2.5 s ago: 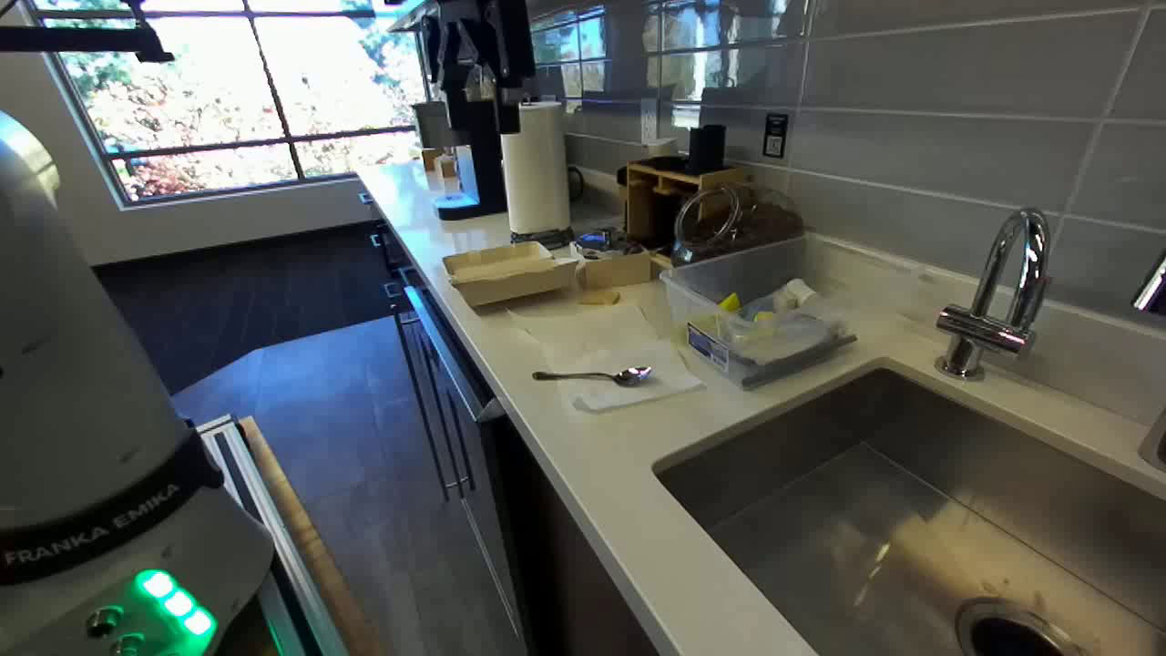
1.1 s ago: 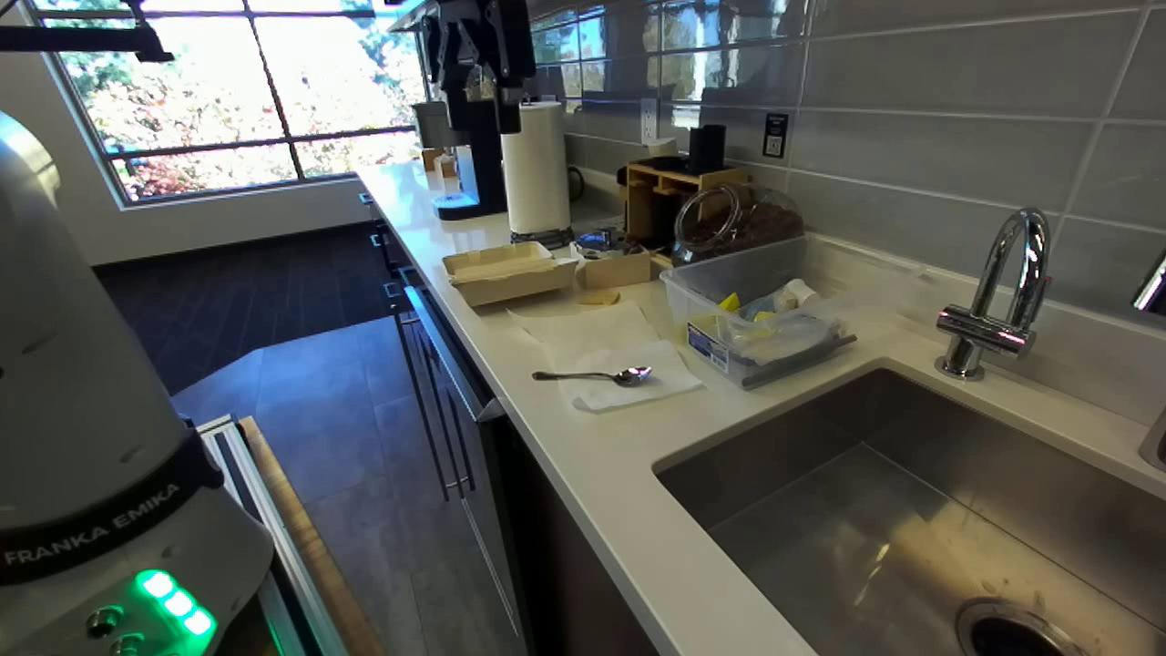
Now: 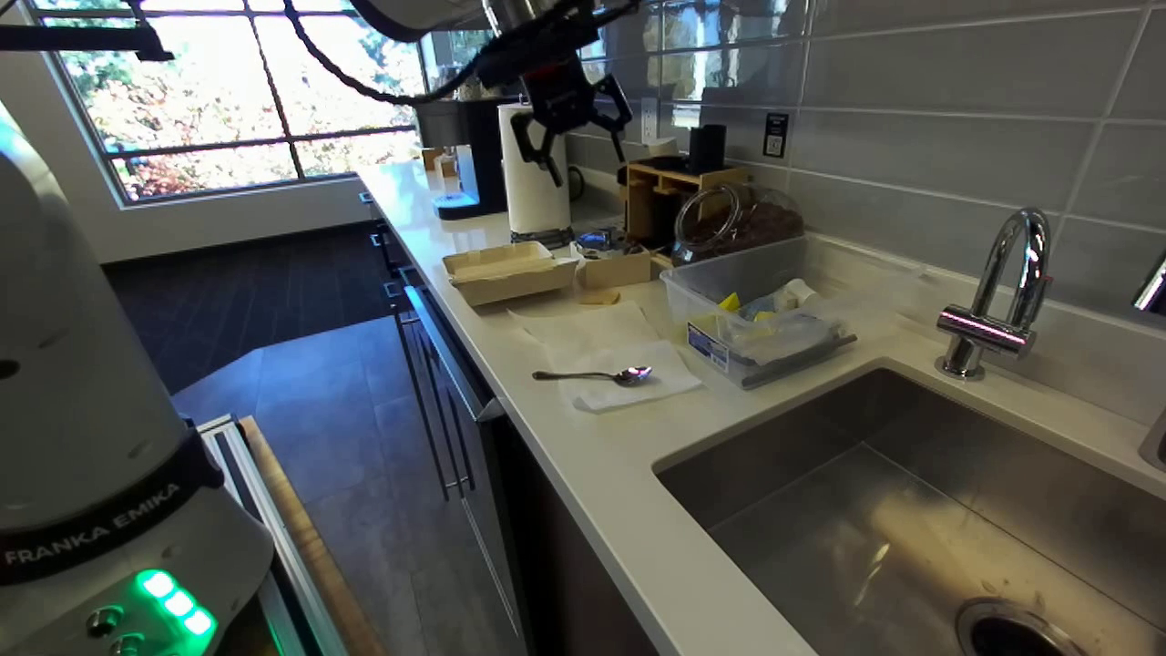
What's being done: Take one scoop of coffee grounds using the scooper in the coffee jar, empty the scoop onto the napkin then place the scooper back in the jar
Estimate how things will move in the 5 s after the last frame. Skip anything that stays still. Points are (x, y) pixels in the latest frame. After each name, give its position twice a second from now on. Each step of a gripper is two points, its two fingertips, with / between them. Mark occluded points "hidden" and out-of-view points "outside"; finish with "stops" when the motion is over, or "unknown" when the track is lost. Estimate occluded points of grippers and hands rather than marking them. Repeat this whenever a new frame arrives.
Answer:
gripper: (621, 161)/(563, 184) (665, 167)/(616, 199) (666, 165)/(617, 197) (682, 174)/(635, 206) (696, 195)/(661, 222) (712, 207)/(690, 226) (717, 215)/(698, 233) (722, 222)/(708, 235) (722, 230)/(715, 237) stops

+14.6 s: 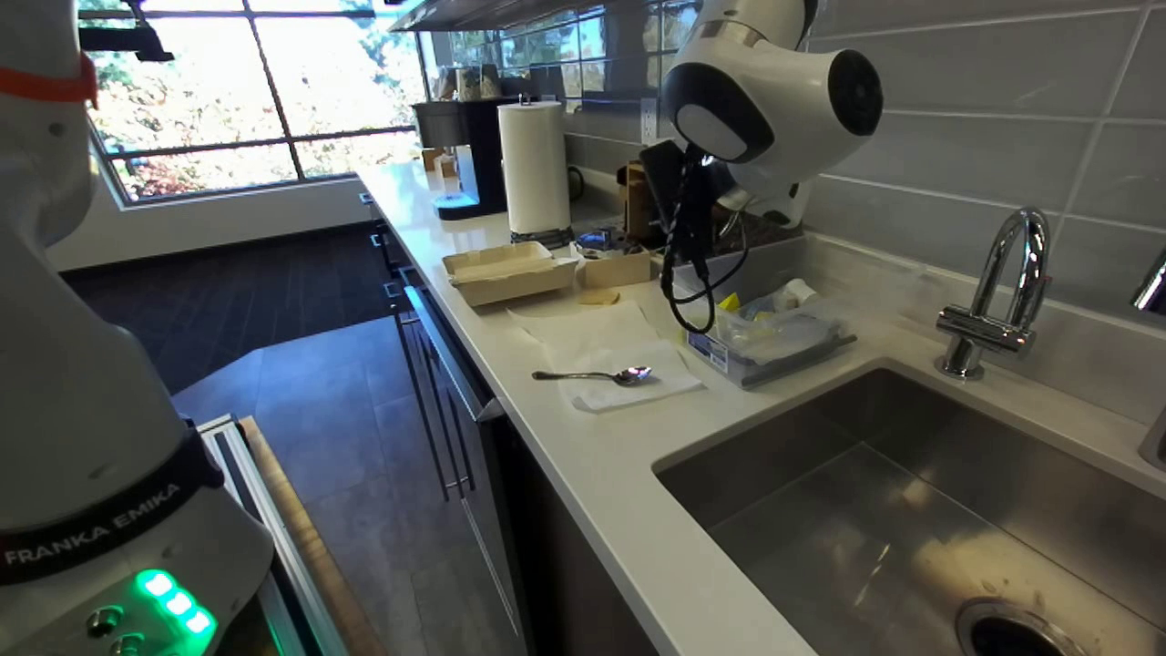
metal coffee scoop: hidden hidden (636, 264) (612, 293) (611, 312) (614, 324) (620, 323) (622, 318) (625, 314) (630, 305) (631, 297)
gripper: (665, 224)/(664, 223) (644, 238)/(643, 236) (626, 263)/(625, 261) (610, 289)/(609, 288) (611, 309)/(610, 307) (614, 314)/(613, 313) (618, 311)/(617, 310) (615, 302)/(614, 301) (616, 296)/(614, 296) (621, 283)/(619, 283) (622, 274)/(621, 274)

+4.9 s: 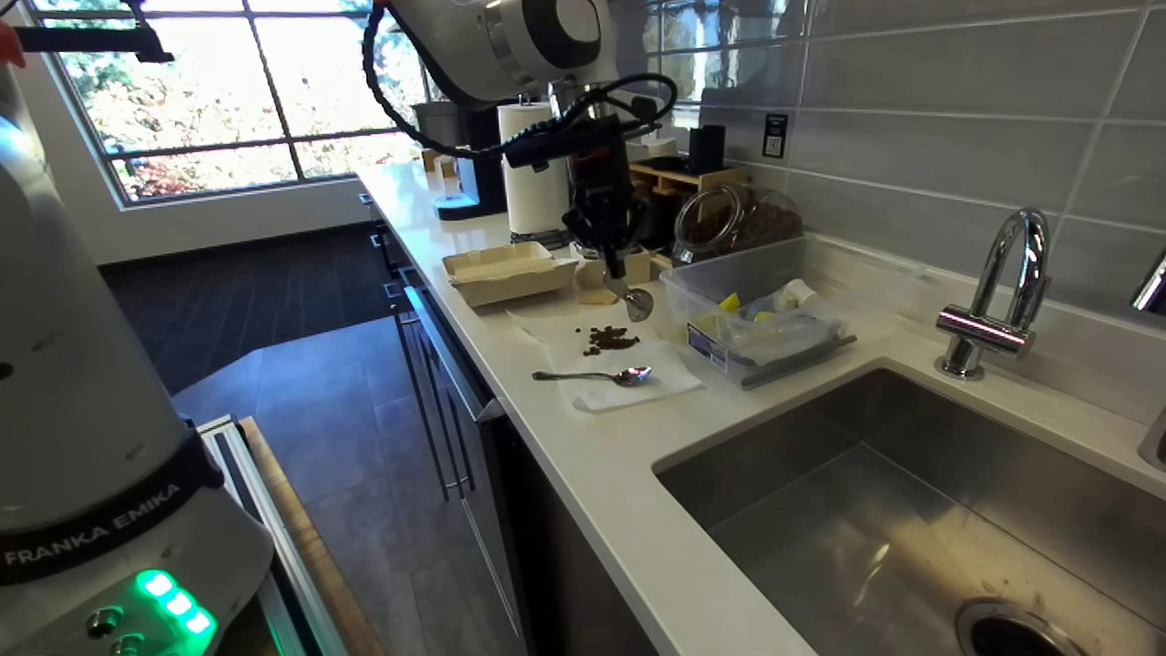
metal coffee scoop: (630, 299) (626, 285) (630, 257) (653, 234) (670, 226) (683, 225) (696, 224) (702, 227) (703, 231) stops
gripper: (620, 276)/(618, 277) (615, 267)/(613, 267) (616, 236)/(615, 236) (643, 223)/(642, 223) (669, 211)/(667, 210) (691, 215)/(690, 215) (695, 211)/(694, 212) (705, 220)/(704, 221) (704, 229)/(702, 230) stops

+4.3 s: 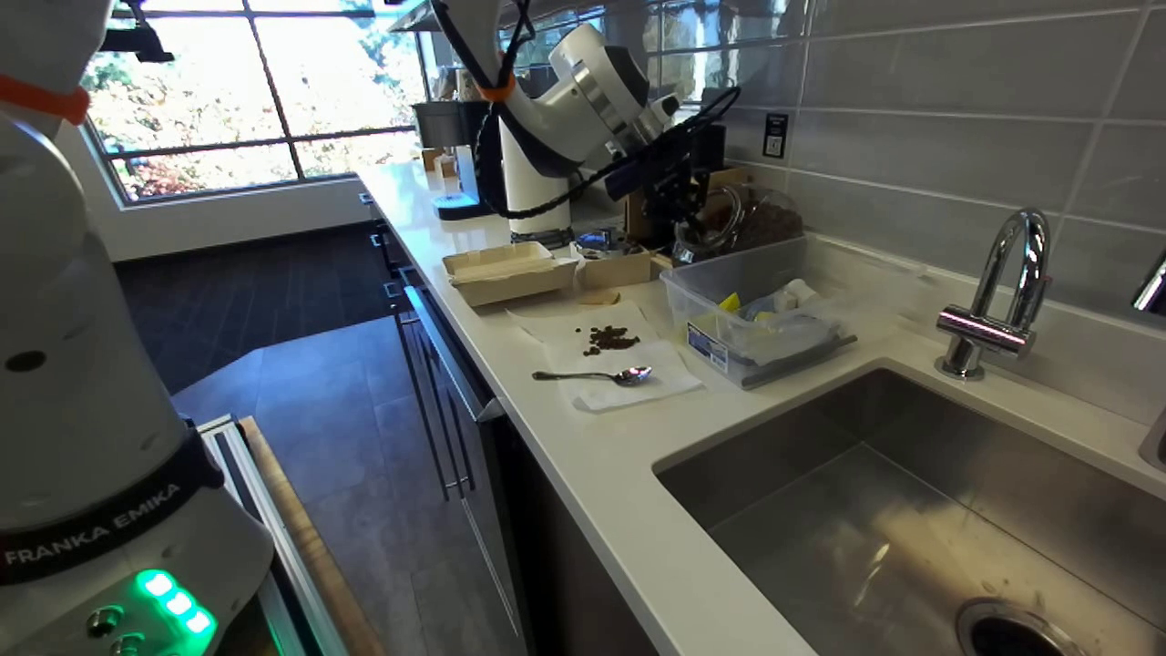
gripper: (702, 230)/(701, 231) (702, 232)/(701, 233) (705, 230)/(704, 231) (713, 228)/(712, 229) (717, 228)/(715, 229) (721, 221)/(700, 239) (724, 199)/(688, 230) (727, 198)/(710, 213) (704, 194)/(703, 194) (664, 185)/(663, 185) (648, 116)/(627, 121)

